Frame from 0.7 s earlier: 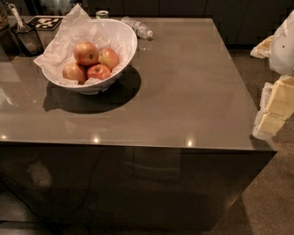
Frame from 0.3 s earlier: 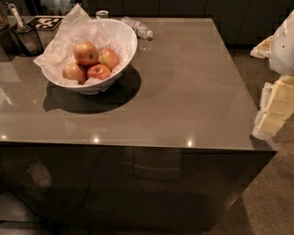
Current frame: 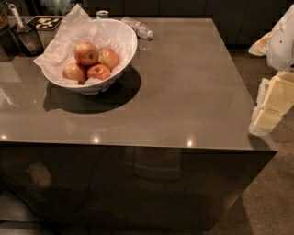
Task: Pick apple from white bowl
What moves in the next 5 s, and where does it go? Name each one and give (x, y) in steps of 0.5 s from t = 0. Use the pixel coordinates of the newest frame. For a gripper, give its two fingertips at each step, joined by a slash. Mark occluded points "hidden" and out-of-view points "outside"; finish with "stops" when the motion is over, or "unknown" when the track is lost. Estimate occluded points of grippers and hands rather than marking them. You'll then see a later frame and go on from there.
robot gripper: (257, 133)/(251, 52) (229, 121)/(226, 48) (210, 113)/(211, 44) (189, 102)/(192, 35) (152, 82)/(161, 17) (144, 78)/(153, 14) (120, 65)/(134, 7) (96, 49)/(116, 0) (86, 44)/(111, 1) (75, 43)/(105, 3) (67, 42)/(102, 6)

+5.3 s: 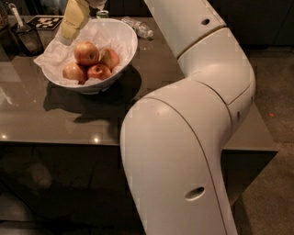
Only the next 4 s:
red-yellow apple: (86, 54) (86, 54) (86, 54) (86, 54) (86, 54) (86, 54) (86, 53) (86, 53) (79, 46)
robot gripper: (64, 42)/(100, 8) (63, 48)/(99, 17) (62, 54)/(98, 26) (63, 59)/(99, 35) (67, 62)/(102, 39) (70, 64)/(102, 42) (73, 63)/(99, 44) (76, 61)/(96, 46) (70, 54)/(89, 40)

